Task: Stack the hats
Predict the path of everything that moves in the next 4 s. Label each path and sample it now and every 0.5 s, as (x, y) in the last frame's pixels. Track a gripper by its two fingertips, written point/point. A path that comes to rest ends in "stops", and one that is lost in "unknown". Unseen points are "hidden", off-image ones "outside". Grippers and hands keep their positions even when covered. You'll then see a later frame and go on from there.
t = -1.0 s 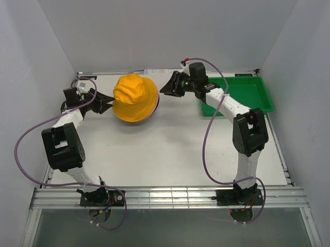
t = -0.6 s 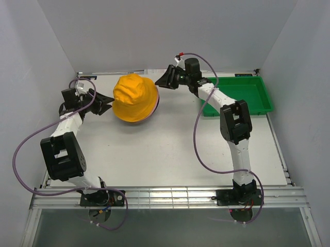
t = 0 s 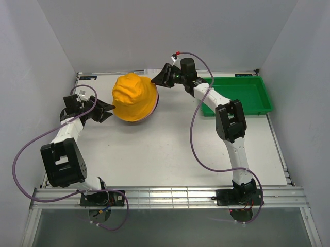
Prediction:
robot's left gripper: (112, 113)/(115, 107) (113, 113)/(116, 107) (115, 111)/(117, 106) (116, 109)/(116, 109) (116, 109)/(116, 109) (115, 107)/(115, 107) (109, 102)/(112, 98) (105, 93)/(108, 88) (114, 90)/(118, 86)
robot's right gripper: (151, 82)/(154, 83) (148, 83)/(152, 85) (151, 89)/(152, 90) (153, 92)/(153, 92) (154, 93)/(154, 93) (154, 95)/(154, 95) (155, 95)/(160, 98) (169, 83)/(178, 88) (192, 101)/(205, 103)

